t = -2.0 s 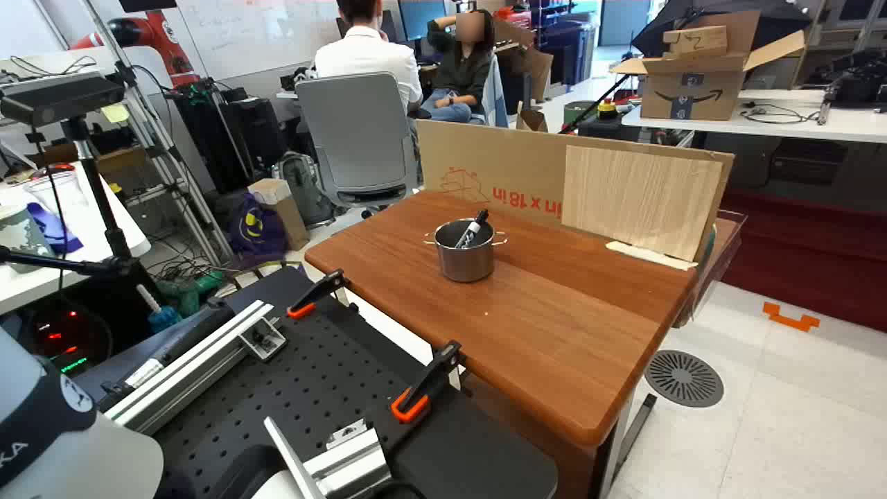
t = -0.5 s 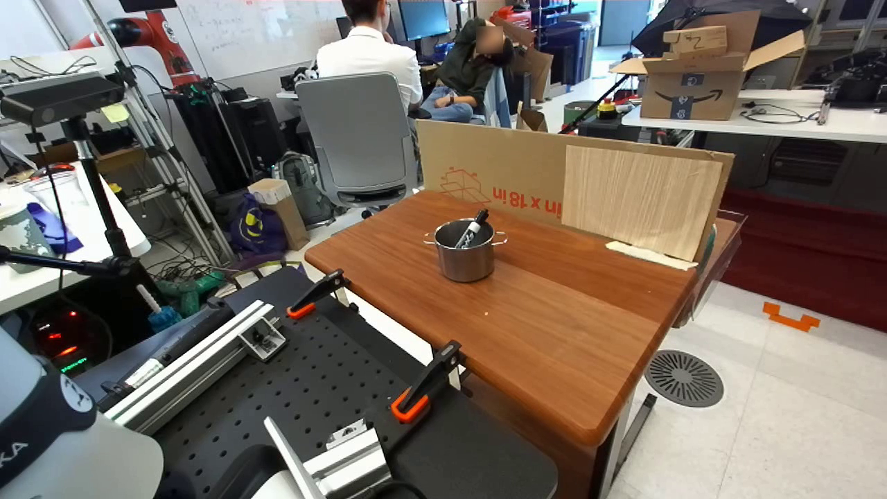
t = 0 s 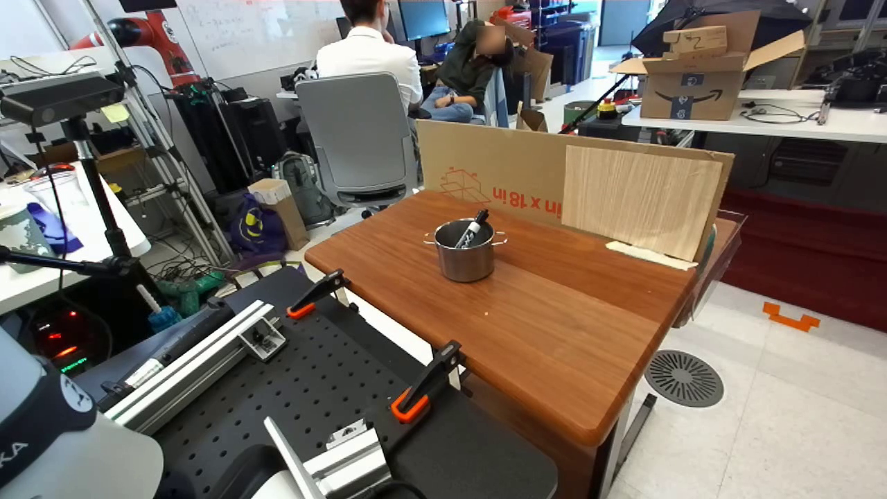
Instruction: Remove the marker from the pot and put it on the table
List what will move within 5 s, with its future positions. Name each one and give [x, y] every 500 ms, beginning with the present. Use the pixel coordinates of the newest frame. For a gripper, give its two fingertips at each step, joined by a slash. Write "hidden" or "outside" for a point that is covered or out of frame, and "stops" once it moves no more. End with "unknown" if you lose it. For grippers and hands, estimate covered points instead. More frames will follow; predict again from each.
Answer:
gripper: outside outside outside [406, 50]/[376, 43] [439, 112]/[414, 96] [456, 155]/[434, 136] [462, 190]/[439, 172] [480, 205]/[456, 191] [496, 217]/[472, 203] [493, 219]/[481, 212] [489, 214]/[489, 214]

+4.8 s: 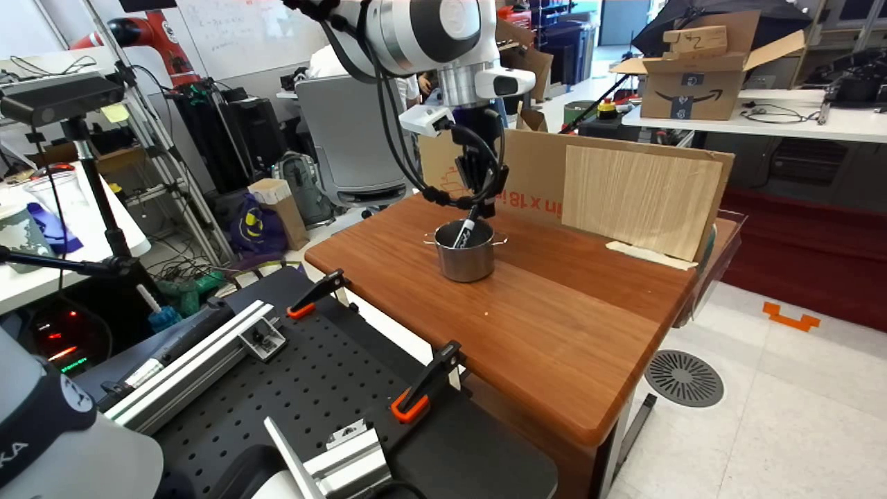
white marker with black cap: [466, 231] [466, 232] [467, 235] [467, 236] [467, 234] [468, 233] [470, 230] [471, 201] [458, 171] [428, 175] [403, 183]
gripper: [490, 216]/[486, 214] [490, 214]/[489, 213] [497, 216]/[481, 208] [498, 215]/[470, 203] [494, 220]/[466, 211] [489, 220]/[479, 217] [488, 217]/[481, 216] [501, 179]/[494, 178] [479, 137]/[472, 136] [436, 139]/[432, 135] [428, 172]/[426, 167]

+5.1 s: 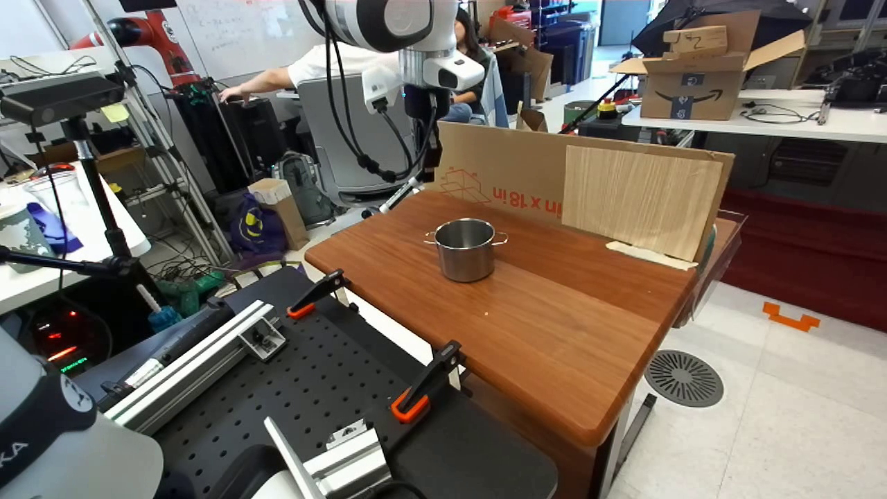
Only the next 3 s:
white marker with black cap: [405, 190] [409, 206] [413, 219] [417, 225] stops
gripper: [429, 180]/[427, 175] [431, 203]/[430, 198] [442, 217]/[441, 213] [447, 226]/[445, 220] [451, 224]/[447, 209] [449, 216]/[443, 200] [439, 201]/[431, 187]

